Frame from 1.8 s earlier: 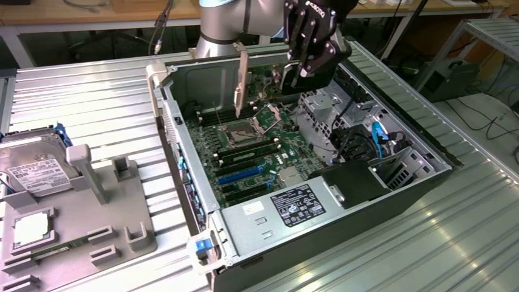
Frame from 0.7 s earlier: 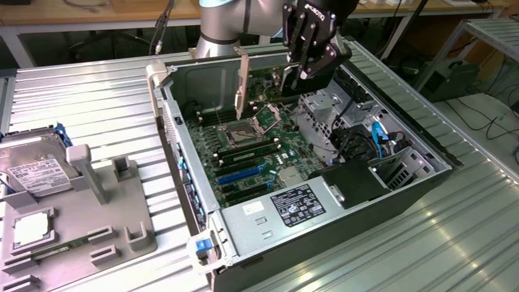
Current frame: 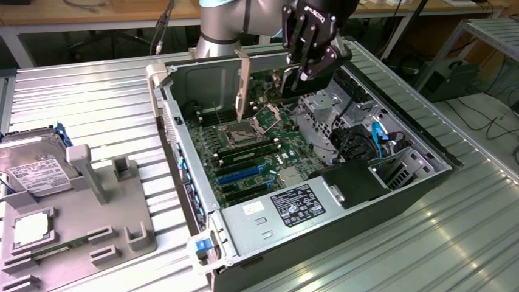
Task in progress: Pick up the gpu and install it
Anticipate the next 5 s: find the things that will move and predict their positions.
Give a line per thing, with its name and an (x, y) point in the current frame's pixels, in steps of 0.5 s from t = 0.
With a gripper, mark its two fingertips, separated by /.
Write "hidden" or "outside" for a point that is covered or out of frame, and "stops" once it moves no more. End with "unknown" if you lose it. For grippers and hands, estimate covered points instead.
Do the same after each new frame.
graphics card with black fan: (287, 85) (287, 86) (287, 88) (286, 90) (286, 92) (285, 94) (283, 97) (282, 100) (278, 104) (273, 108) (268, 113)
gripper: (291, 80)/(297, 88) (291, 81)/(297, 89) (291, 82)/(297, 90) (291, 83)/(297, 90) (290, 86)/(296, 94) (289, 90)/(295, 98) (288, 95)/(294, 103) (287, 98)/(292, 106) (285, 102)/(291, 109) (284, 105)/(289, 113) (279, 108)/(284, 116)

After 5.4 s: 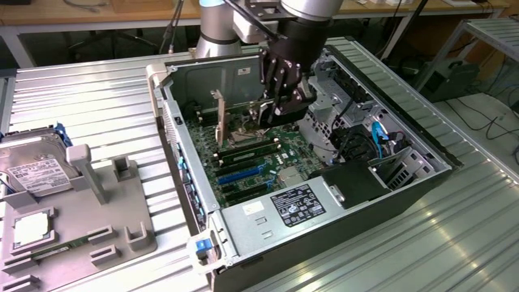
graphics card with black fan: (264, 116) (261, 120) (259, 124) (257, 126) (255, 129) (254, 131) (252, 133) (252, 135) (251, 137) (250, 139) (248, 142)
gripper: (269, 113)/(274, 120) (266, 116)/(271, 124) (265, 119)/(269, 127) (263, 121)/(268, 129) (261, 124)/(266, 131) (259, 127)/(263, 134) (257, 129)/(261, 137) (256, 131)/(261, 139) (256, 133)/(260, 141) (254, 135)/(259, 143) (254, 138)/(258, 146)

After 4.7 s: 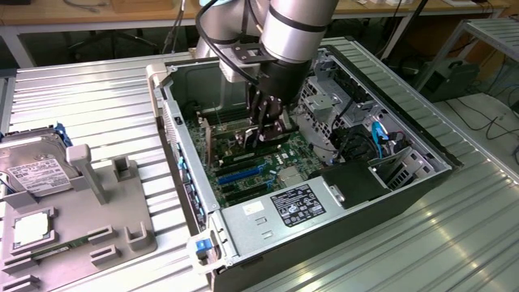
graphics card with black fan: (249, 140) (248, 143) (246, 145) (245, 147) (245, 149) (245, 150) (244, 152) (243, 155) (242, 157) stops
gripper: (254, 137)/(259, 144) (254, 139)/(258, 147) (252, 142)/(256, 149) (251, 145)/(255, 152) (250, 146)/(255, 154) (250, 148)/(254, 155) (249, 149)/(254, 157) (248, 152)/(252, 159) (248, 153)/(252, 161) stops

